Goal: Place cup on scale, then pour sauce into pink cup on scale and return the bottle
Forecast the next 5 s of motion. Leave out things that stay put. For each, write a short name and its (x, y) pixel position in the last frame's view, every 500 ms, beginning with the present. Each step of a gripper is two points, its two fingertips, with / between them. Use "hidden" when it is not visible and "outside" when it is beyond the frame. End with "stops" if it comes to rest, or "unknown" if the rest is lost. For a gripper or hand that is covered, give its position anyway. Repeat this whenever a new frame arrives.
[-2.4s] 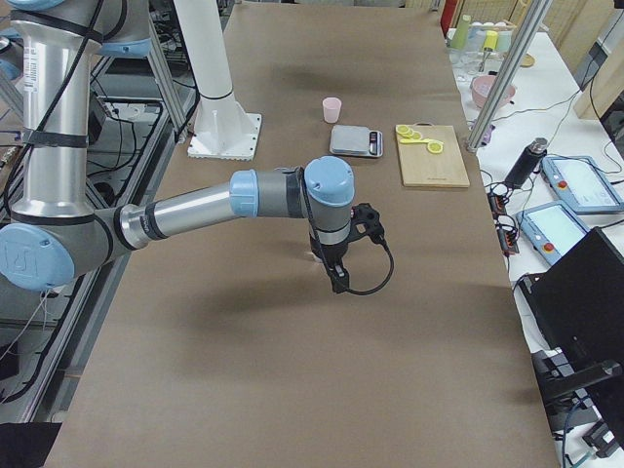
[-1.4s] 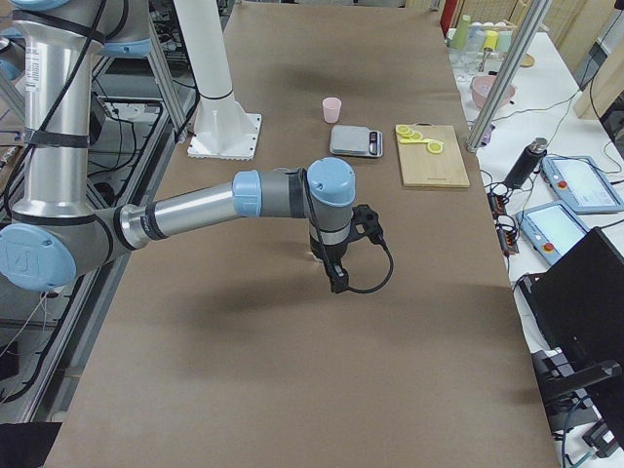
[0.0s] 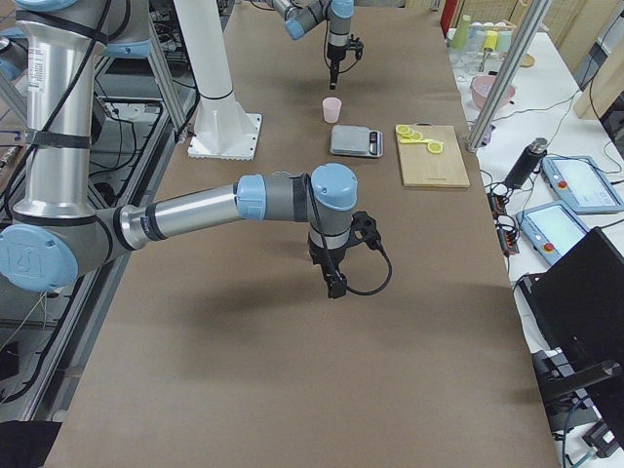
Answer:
pink cup: (331, 110) (331, 110) (332, 110) (338, 112) (344, 113) (349, 115) (354, 119) (358, 123) stops
robot's left gripper: (332, 80)/(331, 91) (328, 88)/(327, 99) (329, 93)/(328, 104) (328, 102)/(327, 103) (334, 102)/(334, 103) (350, 110)/(350, 110) (355, 114)/(355, 116) (359, 101)/(362, 110) (363, 69)/(367, 76) (370, 55)/(375, 63) (375, 43)/(379, 51)
robot's right gripper: (318, 265)/(332, 295) (317, 266)/(332, 296) (317, 268)/(331, 298) (317, 269)/(331, 300) (314, 263)/(328, 294) (308, 243)/(324, 271) (302, 234)/(319, 260) (299, 235)/(316, 262) (289, 255)/(309, 279) (291, 282)/(313, 300) (309, 267)/(335, 284)

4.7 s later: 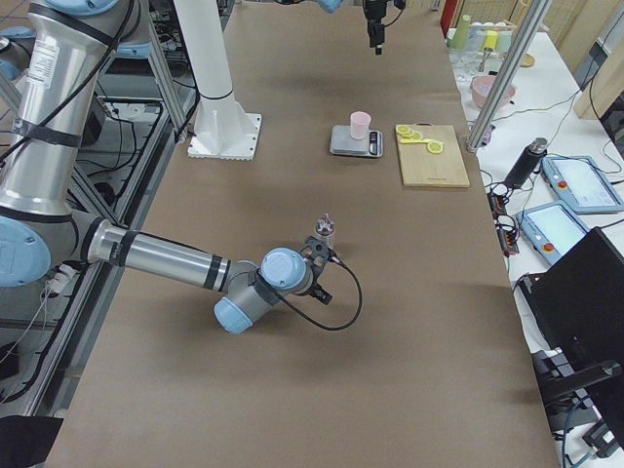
robot's left gripper: (372, 50)/(377, 57) (376, 40)/(381, 48) (378, 36)/(383, 44) (379, 35)/(384, 43) stops
robot's right gripper: (299, 278)/(322, 295) (314, 259)/(340, 276) (314, 253)/(339, 271) (305, 258)/(329, 277) (313, 264)/(336, 284) (321, 262)/(342, 282) (301, 255)/(322, 276) (288, 258)/(310, 277) (298, 248)/(318, 264) (308, 238)/(328, 253) (317, 233)/(337, 248)

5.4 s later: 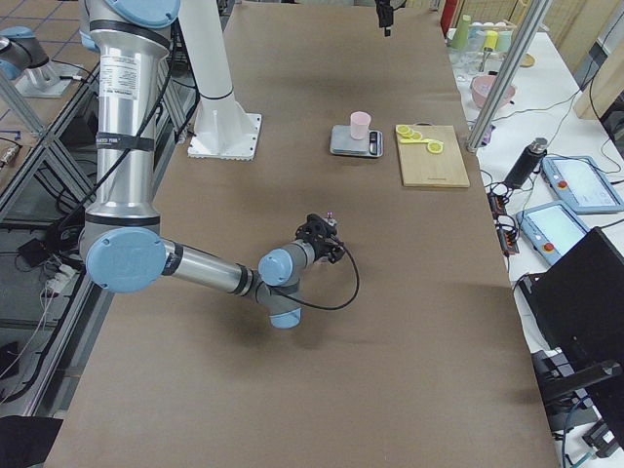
clear glass sauce bottle: (327, 237) (328, 236) (328, 236) (332, 230) (346, 220) (363, 208) (372, 196) (362, 173) (352, 151) (349, 149) (346, 149)
robot's right gripper: (322, 230)/(342, 245) (325, 228)/(344, 243) (323, 231)/(341, 244) (326, 226)/(341, 237) (343, 214)/(358, 225) (364, 201)/(377, 213) (373, 191)/(386, 203) (360, 171)/(371, 179) (352, 153)/(363, 157) (342, 152)/(353, 153) (342, 151)/(354, 151)

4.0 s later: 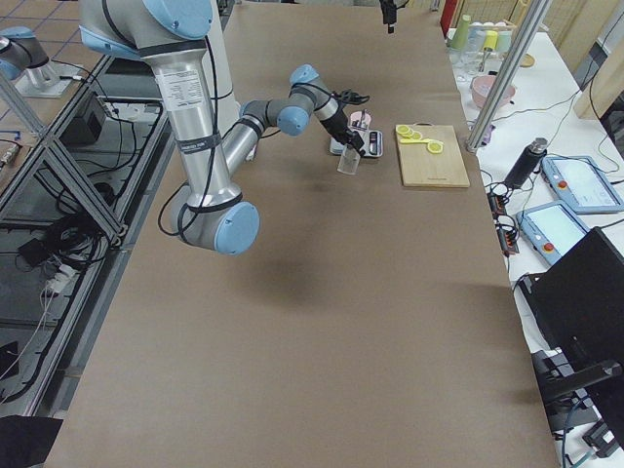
clear glass sauce bottle: (352, 150) (349, 149) (346, 149) (346, 147) (349, 145) (352, 143) (356, 141) (359, 139) stops
robot's right gripper: (352, 153)/(363, 157) (342, 152)/(353, 153) (342, 151)/(354, 151) (347, 149)/(359, 148) (352, 149)/(364, 147) (351, 151)/(365, 147) (353, 147)/(368, 142) (358, 145)/(373, 140) (360, 144)/(375, 137) stops

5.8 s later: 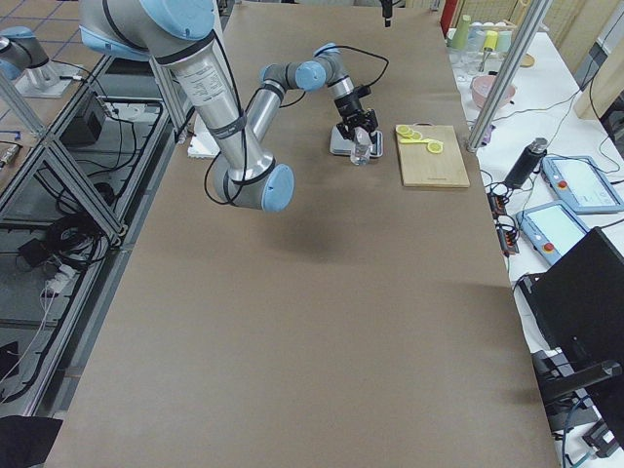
clear glass sauce bottle: (361, 145) (365, 167) (370, 188) (370, 211) (367, 236) (363, 259) (360, 263) (358, 266) (356, 269) stops
robot's right gripper: (359, 151)/(374, 146) (367, 163)/(382, 164) (370, 185)/(383, 192) (374, 211)/(386, 222) (372, 232)/(383, 247) (365, 251)/(375, 267) (361, 256)/(373, 272) (359, 257)/(371, 273) (349, 254)/(367, 276) (330, 270)/(347, 295) (328, 304)/(341, 334)

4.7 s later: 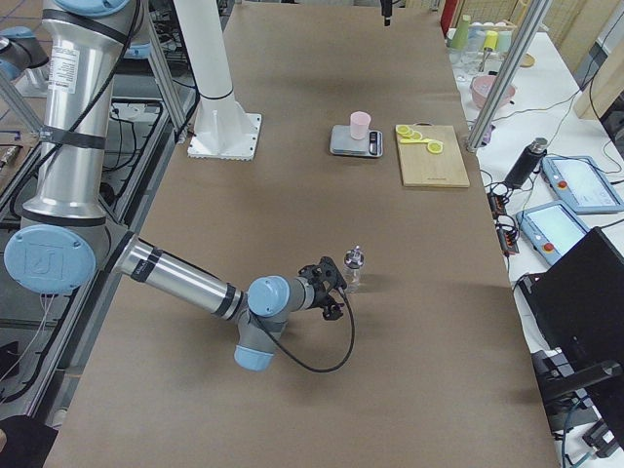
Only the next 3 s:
robot's left gripper: (383, 18)/(385, 28) (382, 17)/(384, 27) (385, 3)/(385, 14) outside outside stops
robot's right gripper: (326, 281)/(342, 308) (337, 322)/(348, 354) (370, 329)/(380, 363) (383, 324)/(396, 360) (371, 321)/(386, 356) (359, 326)/(377, 361) (358, 325)/(377, 359)

